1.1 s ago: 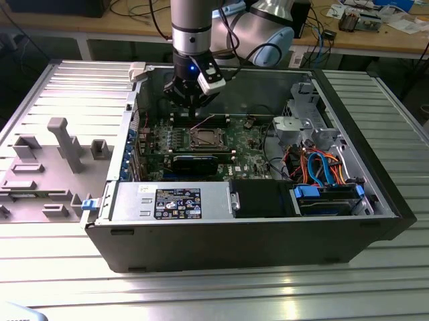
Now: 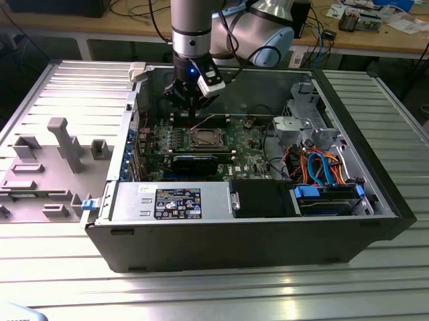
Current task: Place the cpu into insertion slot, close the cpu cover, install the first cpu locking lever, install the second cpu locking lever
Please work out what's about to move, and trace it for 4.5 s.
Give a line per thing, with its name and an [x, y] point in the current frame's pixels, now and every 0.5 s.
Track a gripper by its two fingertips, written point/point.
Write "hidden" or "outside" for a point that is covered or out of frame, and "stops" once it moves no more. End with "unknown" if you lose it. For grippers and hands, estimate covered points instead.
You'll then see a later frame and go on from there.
gripper: [192, 122]/[192, 122] [192, 123]/[192, 123] [193, 123]/[193, 123] [196, 123]/[195, 124] [198, 124]/[198, 124] [202, 125]/[202, 125] [205, 126]/[204, 126] [207, 127]/[207, 127] stops

